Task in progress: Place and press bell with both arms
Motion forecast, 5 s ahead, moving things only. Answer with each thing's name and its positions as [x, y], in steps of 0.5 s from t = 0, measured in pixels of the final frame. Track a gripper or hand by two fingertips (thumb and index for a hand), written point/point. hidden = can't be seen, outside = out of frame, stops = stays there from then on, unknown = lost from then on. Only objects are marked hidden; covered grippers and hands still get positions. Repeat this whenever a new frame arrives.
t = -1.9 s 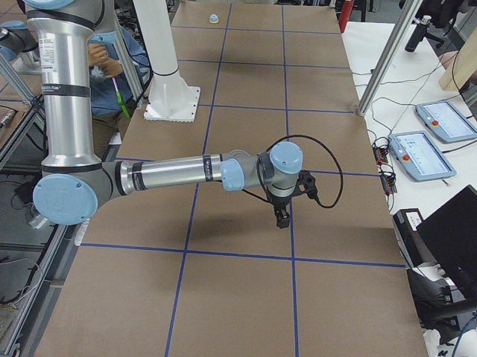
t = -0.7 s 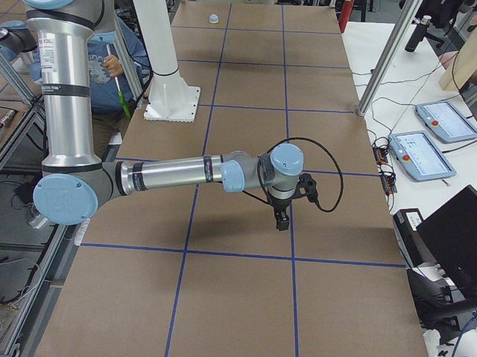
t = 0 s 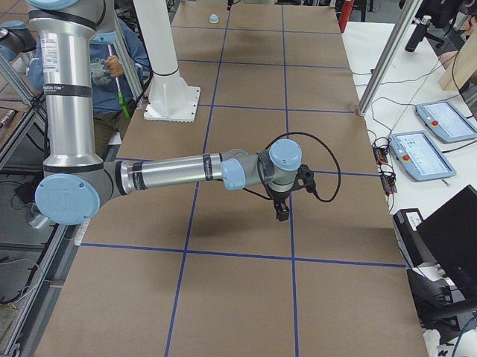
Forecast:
small blue and white bell: [214, 19] [214, 19] [214, 19] [214, 19] [214, 19] [214, 19] [214, 19] [221, 22] [232, 28] [242, 38] [251, 67]
human hand on the right: [110, 57]/[105, 62] [103, 59]/[98, 64] [101, 61]/[95, 66] [101, 62]/[95, 67] [101, 64]/[95, 68] outside outside outside outside [103, 57]/[98, 62] [104, 58]/[100, 64]
robot's left gripper: [228, 5]/[225, 11] [223, 11]/[219, 17] [219, 16]/[216, 21] [215, 17]/[211, 22] [213, 17]/[210, 22] [213, 18]/[210, 24] [212, 18]/[209, 24] [211, 20]/[209, 24] [217, 22]/[214, 26] [241, 37]/[239, 41] [250, 65]/[250, 71]
robot's right gripper: [271, 194]/[279, 217] [270, 189]/[280, 210] [268, 188]/[278, 208] [267, 188]/[277, 209] [267, 188]/[276, 208] [266, 187]/[275, 208] [265, 187]/[274, 207] [265, 186]/[274, 206] [265, 185]/[274, 205] [267, 179]/[276, 199] [268, 180]/[277, 200]

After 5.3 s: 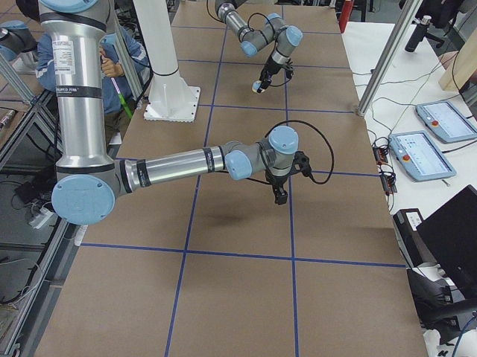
small blue and white bell: [258, 87] [256, 96] [255, 104] stops
human hand on the left: outside outside outside outside [48, 31]/[47, 25] [46, 27]/[46, 20] [47, 27]/[47, 20] [48, 26]/[48, 20] [48, 26]/[48, 19] [43, 24]/[41, 18] [45, 24]/[43, 18]
human hand on the right: [105, 59]/[101, 65] [104, 57]/[100, 63] [103, 56]/[99, 62] [104, 57]/[100, 63] [107, 59]/[102, 65] [115, 62]/[112, 68] [112, 61]/[108, 66] [108, 60]/[103, 65] [104, 60]/[99, 64] stops
robot's left gripper: [256, 86]/[256, 94] [255, 100]/[255, 107] [254, 103]/[254, 110] [253, 103]/[253, 111] [253, 102]/[253, 112] [260, 93]/[260, 103] [255, 68]/[255, 76] [253, 46]/[251, 52] [252, 39]/[250, 45] stops
robot's right gripper: [269, 181]/[277, 201] [269, 181]/[277, 201] [269, 182]/[276, 203] [268, 183]/[276, 203] [270, 180]/[278, 200] [280, 158]/[286, 177] [280, 125]/[282, 141] [262, 101]/[261, 112] [255, 104]/[255, 104] stops

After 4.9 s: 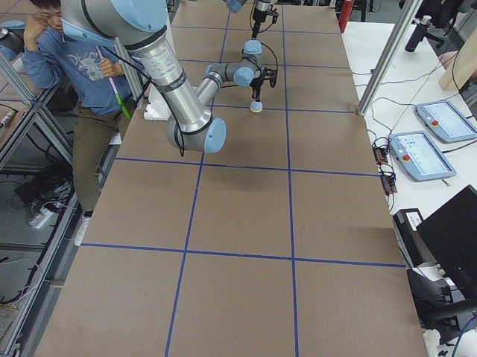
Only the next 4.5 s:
human hand on the left: [45, 24]/[43, 18] [44, 24]/[43, 17] [44, 24]/[44, 18] [43, 25]/[44, 19] [40, 27]/[41, 21] [37, 28]/[39, 23] [35, 31]/[36, 26] [32, 33]/[33, 28] [31, 35]/[31, 30] outside
robot's left gripper: [252, 39]/[250, 45] [252, 39]/[250, 45] [252, 38]/[250, 44] [256, 31]/[253, 37] [260, 16]/[257, 22] [261, 2]/[258, 8] [260, 0]/[258, 6] outside/[259, 3] stops
robot's right gripper: [257, 101]/[257, 101] [257, 103]/[257, 103] [261, 104]/[261, 104] [269, 136]/[269, 136] [271, 182]/[271, 184] [264, 202]/[265, 209] [259, 202]/[262, 224] [258, 204]/[261, 228] stops

